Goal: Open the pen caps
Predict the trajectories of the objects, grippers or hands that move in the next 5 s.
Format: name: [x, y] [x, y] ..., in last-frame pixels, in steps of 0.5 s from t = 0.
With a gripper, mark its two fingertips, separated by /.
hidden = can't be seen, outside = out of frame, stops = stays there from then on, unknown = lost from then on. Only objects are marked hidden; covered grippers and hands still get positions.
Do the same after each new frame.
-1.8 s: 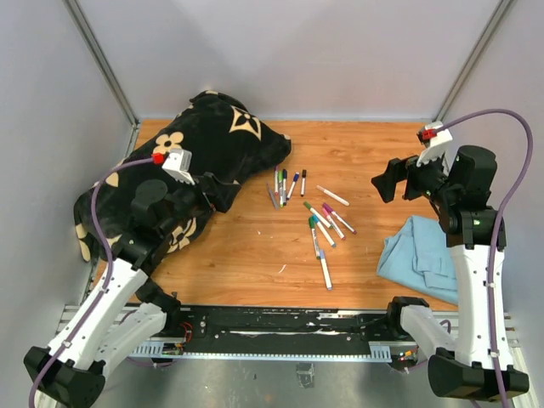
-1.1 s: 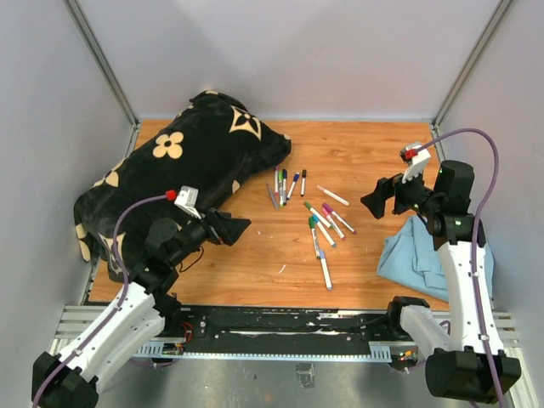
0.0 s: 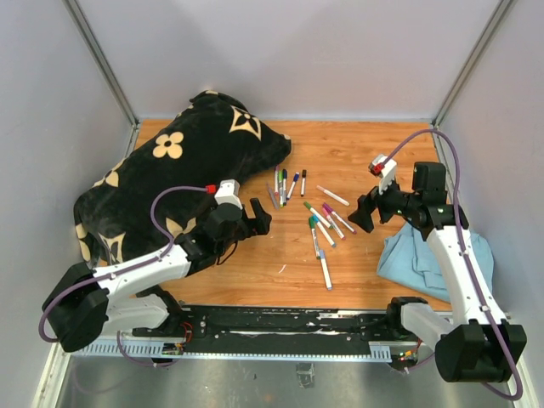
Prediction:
thin grey-purple pen: [272, 196] hidden hidden hidden [272, 196] [272, 196] hidden [264, 211] [277, 208] [301, 202] [308, 201]
robot's left gripper: [243, 217]/[270, 215] [245, 217]/[272, 215] [259, 210]/[287, 208] [260, 205]/[285, 204] [263, 193]/[274, 191] [264, 196]/[272, 195] [265, 203]/[269, 203] [254, 222]/[255, 222] [285, 216]/[286, 216] [303, 213]/[304, 213] [308, 213]/[309, 213]
robot's right gripper: [349, 217]/[367, 197] [345, 214]/[363, 194] [349, 216]/[369, 197] [351, 218]/[371, 201] [349, 221]/[369, 204] [349, 222]/[368, 204] [342, 225]/[359, 206] [319, 223]/[330, 208] [306, 211]/[314, 205] [303, 203]/[309, 200] [304, 203]/[305, 203]

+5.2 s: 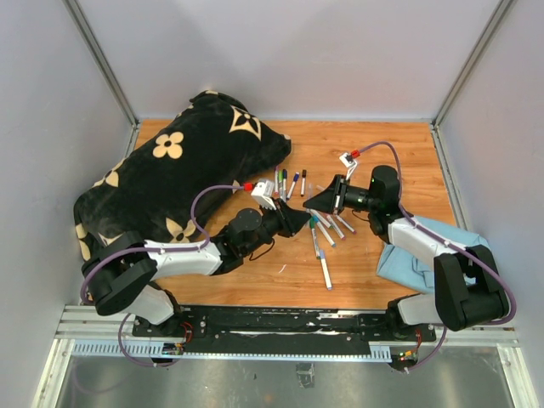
thin grey-purple pen: [309, 201] [307, 211] [308, 209] [307, 214] [306, 218] [305, 215] [294, 210] [284, 236] [271, 259] [269, 260] [265, 259]
robot's left gripper: [307, 213]/[311, 213] [283, 211]/[301, 222] [293, 198]/[303, 207] [299, 196]/[308, 198] [307, 199]/[308, 199] [304, 191]/[305, 191] [278, 155]/[278, 155] [247, 156]/[248, 156] [230, 231]/[232, 230] [234, 227]/[236, 225] [233, 227]/[240, 222]
robot's right gripper: [304, 204]/[305, 203] [303, 206]/[303, 205] [303, 211]/[303, 210] [302, 214]/[302, 213] [301, 217]/[301, 215] [300, 217]/[300, 216] [288, 216]/[288, 216] [279, 240]/[280, 240] [266, 266]/[267, 265] [266, 263]/[268, 261] [266, 261]/[271, 257]

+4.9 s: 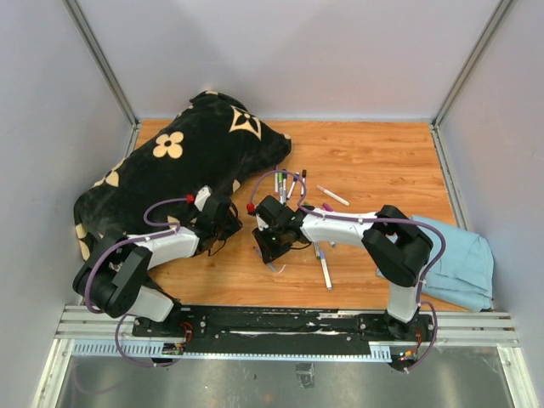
robot's left gripper: [233, 227]/[240, 222] [231, 227]/[241, 220] [227, 226]/[241, 218] [235, 230]/[249, 225] [264, 230]/[281, 232] [271, 237]/[290, 236] [292, 236]/[308, 236] [310, 234]/[323, 234] [306, 237]/[319, 237] [304, 237]/[310, 238] [289, 241]/[293, 242]
robot's right gripper: [266, 261]/[271, 258] [267, 260]/[274, 256] [266, 251]/[274, 241] [305, 228]/[311, 209] [321, 239]/[328, 215] [331, 233]/[342, 210] [332, 231]/[347, 214] [335, 228]/[352, 214] [346, 219]/[365, 209] stops

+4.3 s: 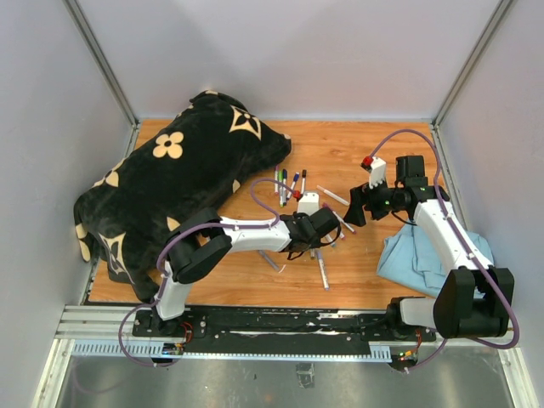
white marker with green end: [312, 238] hidden hidden hidden [296, 241] [294, 233] [302, 218] [307, 213] [307, 211] [305, 213] [306, 216]
robot's left gripper: [305, 237]/[315, 237] [293, 240]/[297, 241] [286, 241]/[292, 242] [285, 241]/[293, 243] [291, 242]/[293, 242] [290, 235]/[293, 235] [301, 219]/[304, 218] [308, 214]/[310, 214] [298, 217]/[308, 215] [267, 218]/[286, 223] [257, 217]/[273, 225]
robot's right gripper: [345, 219]/[364, 208] [344, 219]/[362, 208] [343, 218]/[361, 208] [342, 218]/[359, 207] [339, 217]/[356, 207] [323, 222]/[333, 216] [307, 229]/[314, 223] [304, 230]/[308, 228] [305, 227]/[305, 226] [304, 228]/[304, 227] [305, 232]/[306, 232]

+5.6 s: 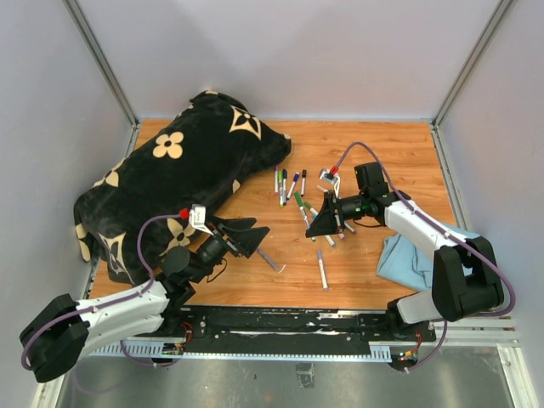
white marker with green end: [306, 217] [306, 217] [306, 217] [306, 217] [306, 217] [308, 219] [311, 222] [311, 222] [309, 226] [305, 230] [299, 235]
green marker cap: [298, 199] [298, 199] [298, 199] [298, 199] [299, 200] [301, 201] [304, 203] [304, 204] [301, 204] [285, 189] hidden
robot's left gripper: [255, 218]/[268, 226] [264, 216]/[269, 223] [273, 211]/[276, 218] [277, 208]/[281, 215] [293, 198]/[299, 203] [300, 196]/[303, 198] [304, 199]/[304, 199] [306, 202]/[307, 202] [304, 204]/[307, 207] [302, 204]/[303, 204] [252, 153]/[253, 154]
robot's right gripper: [306, 234]/[306, 233] [306, 234]/[306, 233] [306, 234]/[306, 233] [306, 234]/[306, 233] [306, 234]/[306, 234] [306, 236]/[306, 235] [306, 235]/[305, 231] [303, 233]/[303, 232] [302, 237]/[302, 236] [300, 237]/[300, 236] [287, 256]/[287, 255]

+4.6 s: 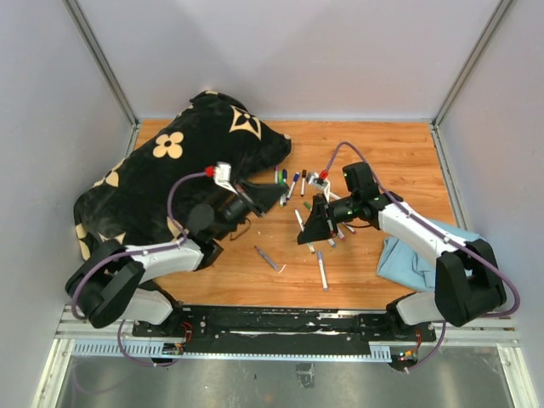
white marker with green end: [304, 231] [297, 236] [290, 241] [284, 247] [281, 252] stops
green marker cap: [282, 186] hidden hidden hidden hidden hidden [252, 219] [252, 219] [252, 219] [252, 219] hidden
robot's left gripper: [288, 186]/[288, 186] [252, 166]/[252, 166] [244, 210]/[245, 210] [248, 216]/[249, 216] [247, 219]/[250, 217] [243, 221]/[254, 214] [239, 215]/[259, 201] [254, 166]/[277, 150] [252, 160]/[274, 144] [262, 171]/[287, 160] [240, 200]/[264, 206]
robot's right gripper: [297, 241]/[297, 240] [287, 255]/[288, 254] [282, 250]/[283, 249] [283, 254]/[285, 252] [283, 254]/[286, 252] [284, 251]/[290, 247] [284, 243]/[294, 233] [308, 226]/[316, 213] [316, 223]/[323, 210] [324, 217]/[329, 199] [324, 221]/[330, 194]

